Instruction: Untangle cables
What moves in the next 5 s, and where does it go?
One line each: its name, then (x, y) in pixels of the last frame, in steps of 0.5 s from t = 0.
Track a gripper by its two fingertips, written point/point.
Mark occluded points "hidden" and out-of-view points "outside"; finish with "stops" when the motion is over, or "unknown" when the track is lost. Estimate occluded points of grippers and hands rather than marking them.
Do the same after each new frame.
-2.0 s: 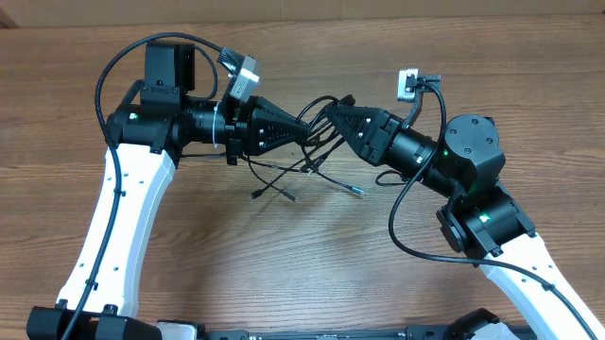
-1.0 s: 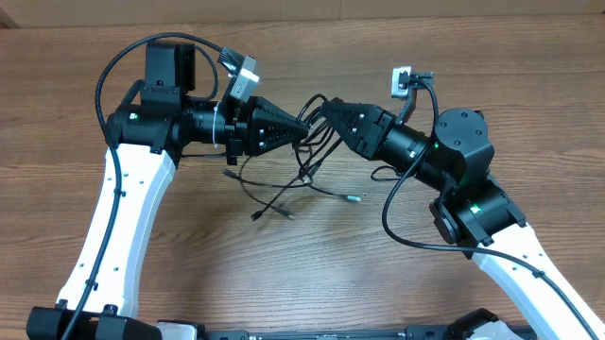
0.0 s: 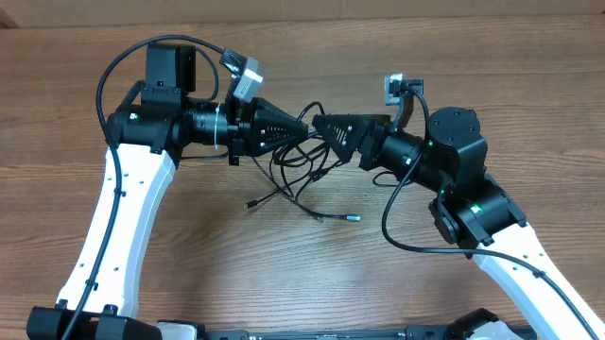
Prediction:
tangled black cables: (302, 164) (303, 167) (305, 168) (306, 169) (307, 170) (307, 170) (312, 173) (342, 228) (365, 245) stops
robot's left gripper: (306, 131)/(306, 131) (306, 133)/(306, 133) (306, 133)/(306, 133) (306, 133)/(306, 133) (306, 132)/(306, 133) (306, 132)/(306, 132) (295, 122)/(299, 126) (288, 122)/(293, 126) (281, 123)/(290, 128) (261, 119)/(294, 136) (260, 119)/(293, 135)
robot's right gripper: (318, 123)/(341, 118) (321, 137)/(346, 108) (323, 152)/(339, 124) (328, 145)/(331, 139) (328, 146)/(330, 142) (328, 144)/(328, 144) (329, 150)/(330, 150) (345, 163)/(346, 161) (349, 200)/(369, 178) (375, 254)/(412, 246) (381, 259)/(423, 262)

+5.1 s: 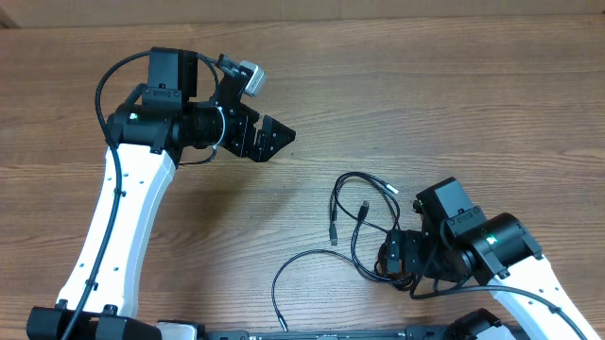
tangled black cables: (366, 243) (366, 243) (366, 243) (364, 241) (361, 232) (360, 230) (359, 228) (342, 209) (332, 194) (334, 186) (354, 218)
robot's left gripper: (260, 119)/(293, 135) (260, 116)/(294, 133) (260, 116)/(293, 133) (260, 116)/(293, 133) (260, 116)/(293, 133) (260, 117)/(293, 134) (260, 117)/(293, 134) (260, 117)/(293, 134) (280, 131)/(296, 150) (312, 154)/(319, 175) (303, 143)/(320, 184)
robot's right gripper: (383, 259)/(426, 264) (380, 249)/(420, 257) (385, 258)/(420, 267) (380, 256)/(408, 262) (389, 256)/(392, 257) (385, 259)/(397, 262) (390, 259)/(390, 260) (367, 241)/(367, 241) (345, 183)/(345, 183) (341, 162)/(341, 162) (350, 202)/(366, 194)

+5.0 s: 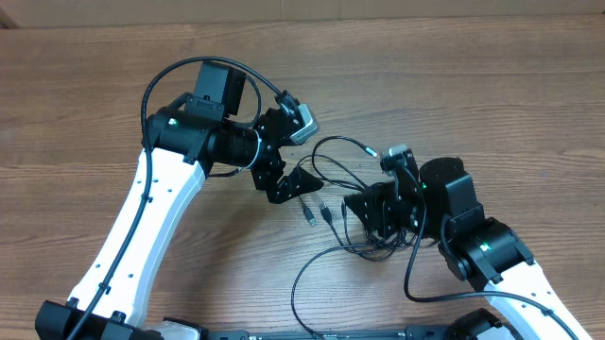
tangled black cables: (354, 218) (354, 214) (355, 214) (355, 213) (351, 207) (343, 198) (333, 182) (326, 173) (320, 171) (314, 173) (308, 175)
robot's left gripper: (303, 143)/(320, 184) (291, 123)/(317, 159) (276, 112)/(313, 138) (273, 112)/(312, 136) (273, 112)/(311, 137) (273, 114)/(311, 138) (273, 115)/(311, 139) (272, 118)/(310, 142) (272, 119)/(310, 142) (272, 119)/(310, 142) (276, 138)/(312, 152)
robot's right gripper: (350, 202)/(366, 194) (391, 249)/(416, 254) (388, 225)/(418, 232) (397, 217)/(418, 217) (404, 215)/(404, 215) (379, 213)/(379, 213) (354, 170)/(354, 170) (341, 156)/(341, 156) (334, 153)/(334, 153) (327, 154)/(327, 154) (326, 152)/(326, 152)

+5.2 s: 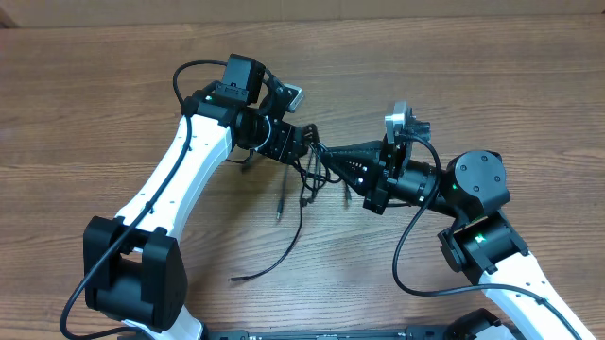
tangled black cables: (305, 176) (303, 164) (301, 152) (306, 156) (314, 170) stops
robot's left gripper: (284, 141)/(304, 149) (293, 136)/(294, 136) (283, 126)/(283, 126) (283, 132)/(284, 132) (303, 152)/(303, 152) (309, 149)/(309, 149) (309, 148)/(309, 149) (308, 149)/(309, 149) (315, 152)/(315, 152) (317, 152)/(317, 152) (310, 145)/(310, 145)
robot's right gripper: (326, 154)/(326, 153) (348, 151)/(348, 151) (372, 171)/(388, 171) (370, 173)/(406, 165) (359, 192)/(384, 157) (350, 190)/(359, 171) (353, 181)/(353, 181) (343, 203)/(358, 161) (348, 187)/(357, 167) (354, 175)/(354, 174) (347, 179)/(347, 179)

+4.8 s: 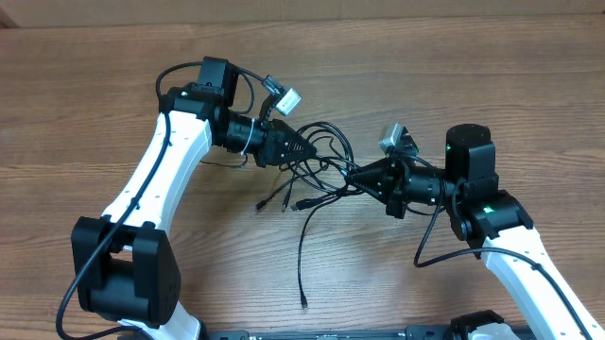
tangled black cables: (319, 170) (315, 163) (303, 163) (301, 163) (309, 167) (315, 170) (321, 169) (327, 169) (329, 168) (327, 168) (331, 174)
robot's left gripper: (315, 151)/(315, 152) (302, 144)/(302, 144) (278, 144)/(278, 144) (285, 146)/(285, 147) (298, 147)/(298, 147) (303, 153)/(303, 153) (322, 155)/(322, 155) (323, 150)/(324, 150) (316, 146)/(316, 146) (307, 145)/(307, 145) (303, 146)/(303, 146)
robot's right gripper: (349, 176)/(349, 176) (349, 178)/(349, 178) (360, 182)/(360, 182) (362, 178)/(365, 171) (343, 179)/(364, 160) (351, 167)/(373, 151) (351, 172)/(377, 152) (358, 172)/(369, 164) (361, 172)/(363, 170) (368, 166)/(370, 164) (375, 181)/(384, 171)

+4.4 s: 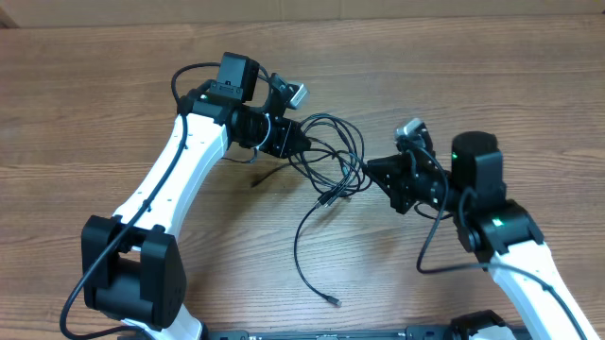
tangled black cables: (326, 167) (330, 173) (334, 179) (337, 183) (341, 184) (348, 186) (352, 185) (349, 180) stops
robot's left gripper: (309, 145)/(309, 145) (303, 145)/(303, 145) (321, 162)/(322, 162) (330, 169)/(330, 169) (340, 171)/(341, 171) (352, 173)/(352, 173) (354, 171)/(354, 171) (349, 160)/(349, 160) (344, 158)/(344, 158) (354, 162)/(354, 162) (355, 162)/(355, 162)
robot's right gripper: (366, 166)/(368, 164) (379, 173)/(381, 170) (362, 199)/(384, 175) (360, 203)/(388, 174) (363, 192)/(389, 165) (374, 183)/(389, 168) (381, 175)/(387, 170) (378, 176)/(381, 173) (379, 173)/(384, 170) (370, 189)/(390, 169) (378, 173)/(381, 171)

